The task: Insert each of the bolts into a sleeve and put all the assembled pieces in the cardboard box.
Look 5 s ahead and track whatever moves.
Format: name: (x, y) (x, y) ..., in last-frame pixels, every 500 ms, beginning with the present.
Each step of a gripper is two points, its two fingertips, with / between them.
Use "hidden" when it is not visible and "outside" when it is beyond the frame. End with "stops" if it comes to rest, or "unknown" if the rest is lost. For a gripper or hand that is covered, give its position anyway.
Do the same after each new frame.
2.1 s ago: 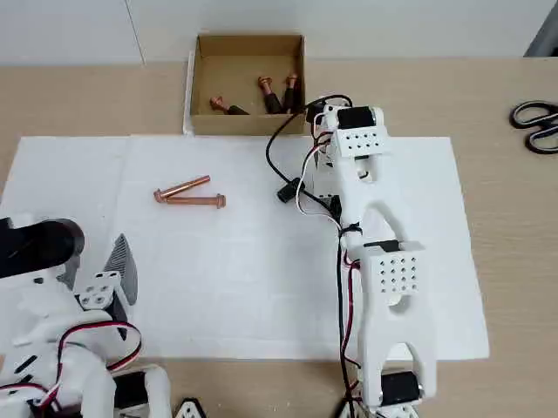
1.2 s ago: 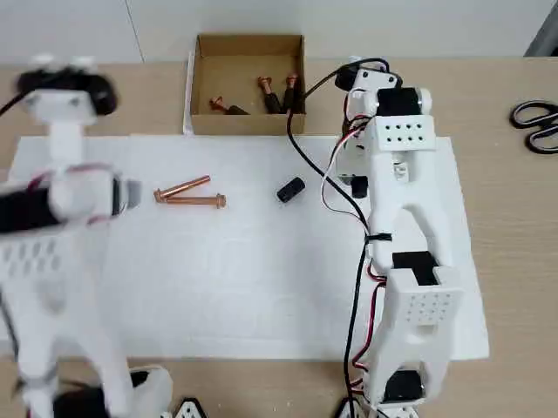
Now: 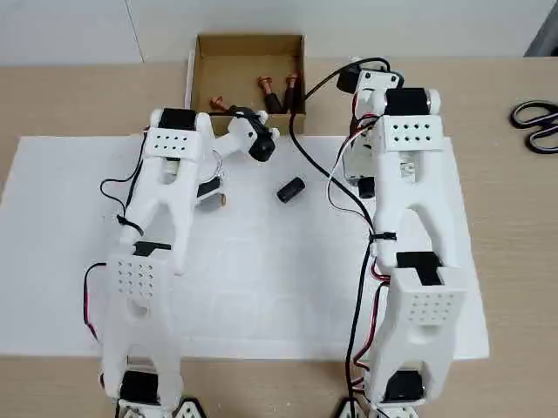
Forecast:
copper bolt: (194, 201) (198, 207) hidden hidden (185, 150) (168, 160) (163, 162) (162, 162) (191, 165) (212, 172) (222, 179)
black sleeve: (366, 186) (366, 186) (367, 183) (369, 179) hidden hidden (356, 199) hidden hidden hidden (303, 230)
left gripper: (208, 210)/(185, 192) (210, 208)/(201, 198) (207, 193)/(199, 185) (205, 179)/(196, 172) (193, 159)/(181, 154) (177, 163)/(162, 158) (172, 164)/(155, 161) (172, 162)/(154, 161) (201, 165)/(183, 164) (223, 171)/(205, 171) (234, 179)/(216, 180)
right gripper: (376, 183)/(357, 185) (376, 183)/(357, 185) (377, 179)/(359, 181) (378, 175)/(360, 177) (408, 146)/(388, 148) (409, 176)/(388, 179) (379, 193)/(360, 198) (354, 205)/(335, 211) (336, 216)/(317, 223) (319, 222)/(300, 229) (310, 224)/(290, 231)

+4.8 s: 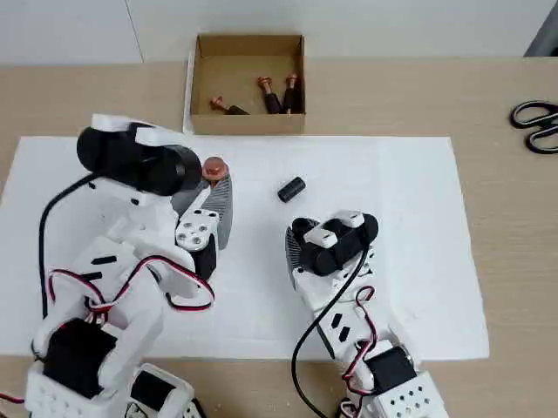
copper bolt: (214, 176) (234, 178) (249, 182) (258, 189) (264, 195) (268, 209) (269, 225) (271, 233) (285, 226) (299, 219) (310, 214)
black sleeve: (303, 230) (290, 236) (282, 239) (280, 245) (278, 248) (278, 248) (277, 247) (274, 245) (287, 238) (301, 232) (311, 227)
left gripper: (226, 175)/(208, 177) (244, 176)/(228, 180) (259, 179)/(243, 181) (268, 186)/(251, 185) (275, 193)/(258, 192) (278, 208)/(262, 207) (279, 224)/(263, 222) (280, 233)/(263, 228) (235, 237)/(208, 233) (190, 240)/(153, 237) (154, 244)/(109, 241)
right gripper: (310, 224)/(290, 231) (298, 229)/(277, 237) (289, 233)/(269, 241) (286, 234)/(267, 246) (283, 234)/(266, 249) (283, 235)/(266, 249) (283, 235)/(266, 249) (282, 235)/(266, 249) (296, 229)/(278, 240) (309, 223)/(290, 232) (315, 203)/(296, 210)

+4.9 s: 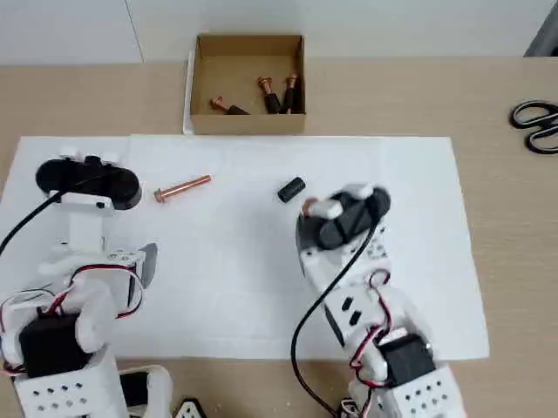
copper bolt: (310, 214) hidden hidden hidden hidden hidden (281, 91) stops
black sleeve: (311, 227) hidden hidden hidden hidden hidden (282, 102) hidden (282, 102) stops
left gripper: (154, 243)/(109, 240) (155, 247)/(109, 244) (155, 251)/(110, 248) stops
right gripper: (319, 218)/(300, 225) (299, 145)/(280, 152) (279, 73)/(261, 79) (276, 67)/(254, 73) (289, 56)/(254, 66) (307, 61)/(268, 70) (329, 77)/(291, 82) (319, 87)/(279, 94) (316, 115)/(277, 125) (311, 149)/(275, 160) (306, 169)/(275, 179)

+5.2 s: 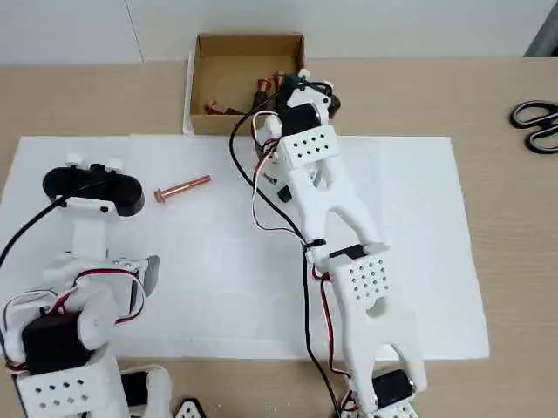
black sleeve: (291, 189) (292, 189) (295, 191) (299, 193) (323, 193) (347, 193) (359, 196) (352, 204) (344, 213) (345, 213) (346, 206)
left gripper: (157, 255)/(112, 252) (157, 255)/(112, 252) (157, 255)/(112, 252) (156, 255)/(111, 251) (154, 253)/(105, 249) (152, 250)/(100, 246) (150, 248)/(96, 244) (149, 246)/(94, 242) (148, 244)/(93, 240) (147, 244)/(92, 239) (145, 237)/(89, 234)
right gripper: (306, 173)/(276, 185) (305, 177)/(280, 186) (305, 186)/(287, 185) (309, 190)/(291, 186) (333, 188)/(314, 187) (357, 187)/(338, 188) (368, 190)/(349, 193) (361, 199)/(342, 202) (354, 209)/(335, 211) (355, 210)/(337, 212) (355, 202)/(337, 205)

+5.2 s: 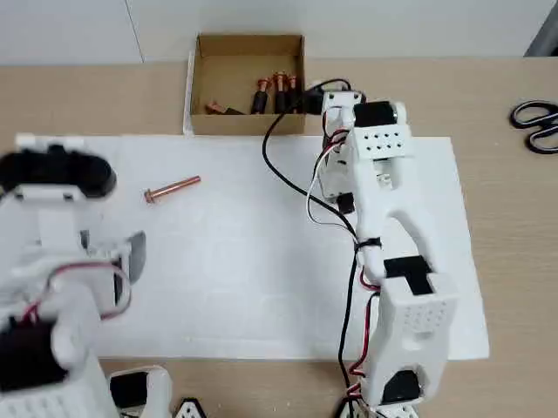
copper bolt: (172, 189) (172, 189) (172, 189) (171, 188) (167, 186) (169, 188) (179, 202) (188, 216) (192, 224) (193, 228) (194, 231)
left gripper: (143, 232)/(87, 230) (156, 221)/(111, 212) (169, 210)/(134, 193) (178, 200)/(154, 179) (173, 194)/(159, 179) (173, 194)/(165, 183) (176, 208)/(172, 197) (179, 222)/(178, 210) (180, 224)/(180, 212) (179, 218)/(179, 205) (185, 213)/(185, 199)

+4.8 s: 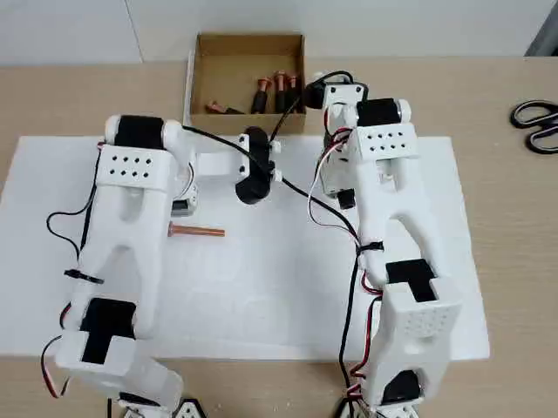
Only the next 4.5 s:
left gripper: (179, 214)/(179, 200) (191, 205)/(190, 191) (199, 185)/(197, 172) (170, 192)/(165, 190) (142, 199)/(134, 208) (146, 212)/(133, 230) (172, 225)/(158, 247) (184, 224)/(172, 250) (187, 224)/(175, 247) (181, 224)/(171, 245)

